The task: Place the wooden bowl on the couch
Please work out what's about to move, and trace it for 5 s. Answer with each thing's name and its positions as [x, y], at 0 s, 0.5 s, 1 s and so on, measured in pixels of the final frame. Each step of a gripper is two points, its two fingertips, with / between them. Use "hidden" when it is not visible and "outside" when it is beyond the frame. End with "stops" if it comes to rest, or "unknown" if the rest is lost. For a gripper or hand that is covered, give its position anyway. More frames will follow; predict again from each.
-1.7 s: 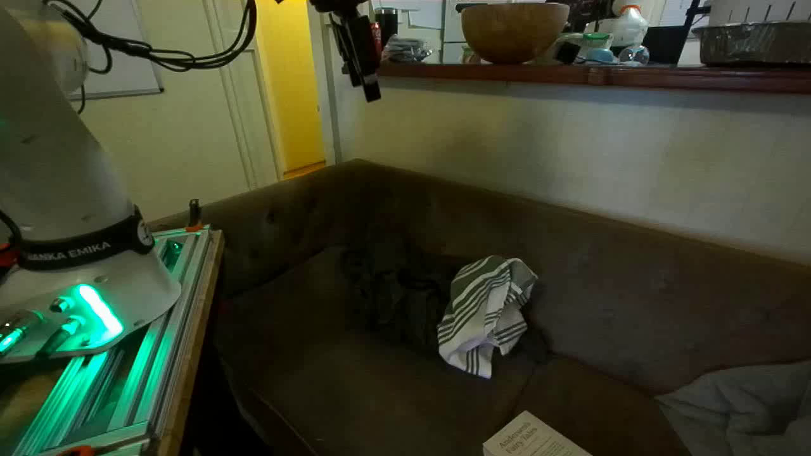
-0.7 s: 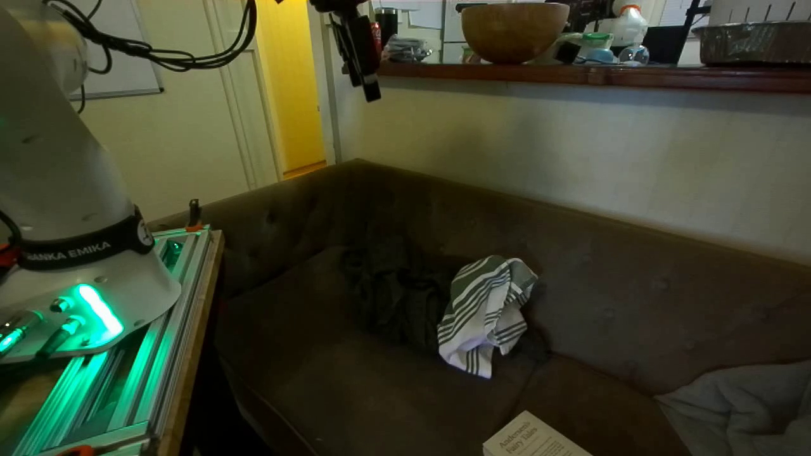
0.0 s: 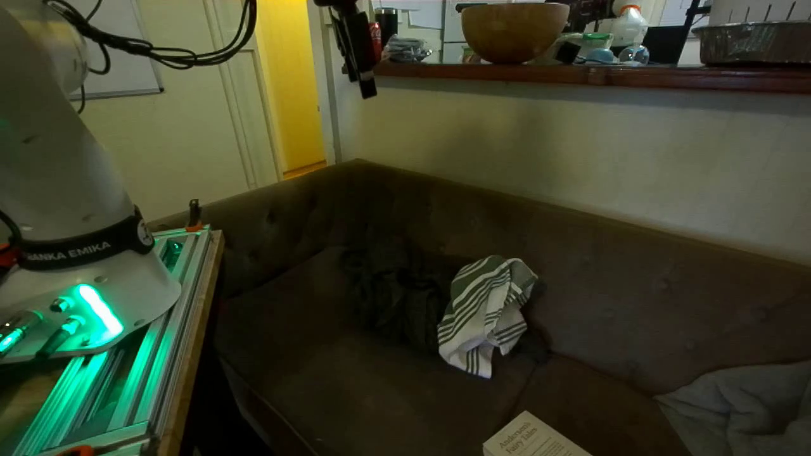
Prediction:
gripper: [370, 95]/[358, 81] outside outside outside outside outside outside outside outside outside outside

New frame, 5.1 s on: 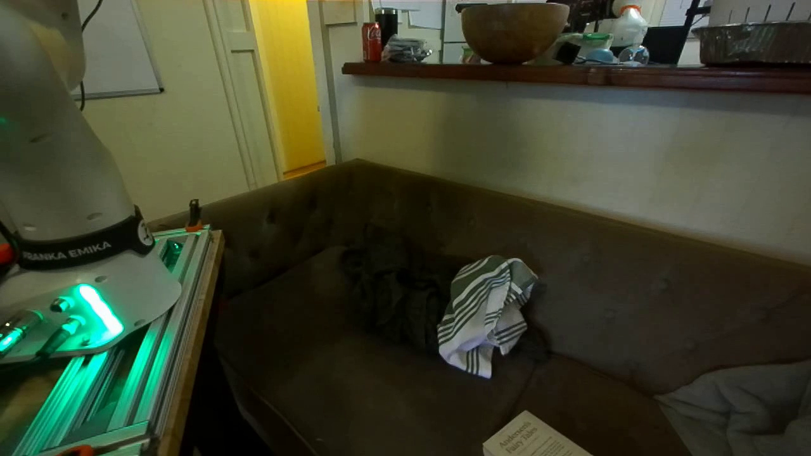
wooden bowl: [513, 32] [513, 32] [513, 32] [513, 32] [513, 32] [513, 32] [513, 32] [514, 32] [520, 30] [535, 16] [550, 2]
gripper: outside outside [487, 5]/outside [489, 14]/outside [495, 12]/outside [503, 13]/outside [498, 30]/[511, 14] [501, 33]/[506, 26] [501, 33]/[503, 30] [510, 7]/[512, 4] outside

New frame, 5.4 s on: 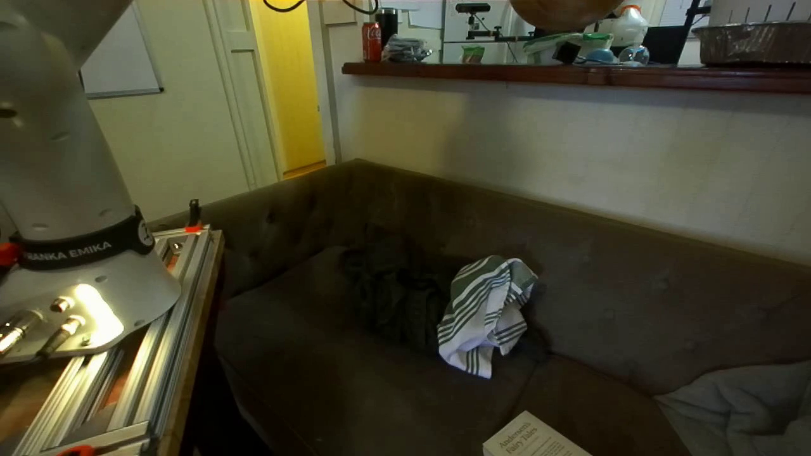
wooden bowl: [565, 5] [554, 23] [540, 39] [551, 62] [576, 98] [598, 145] [627, 181] [613, 220] [593, 259] [573, 297] [559, 328]
gripper: outside outside [479, 16]/[486, 16] [488, 36]/[495, 36] [511, 58]/[519, 59] [547, 98]/[555, 101] [573, 142]/[581, 144] [566, 159]/[574, 161] [546, 200]/[553, 203] [533, 249]/[539, 254] [523, 268]/[529, 273]

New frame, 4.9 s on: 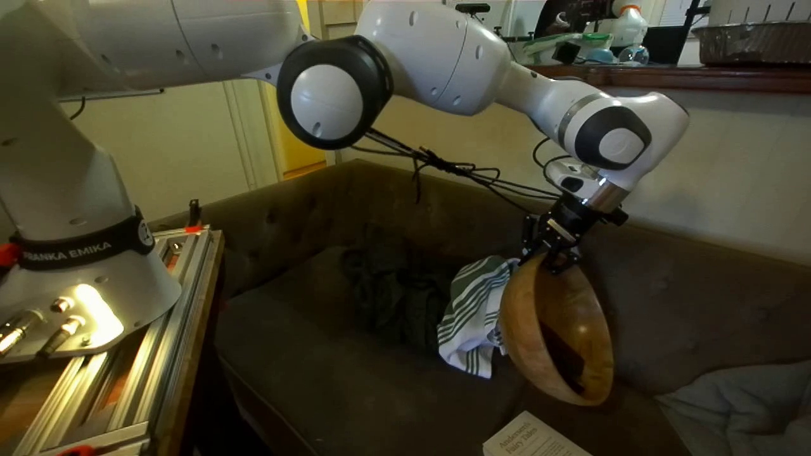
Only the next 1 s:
gripper: [522, 268]/[527, 273] [524, 260]/[529, 264] [533, 283]/[540, 287]

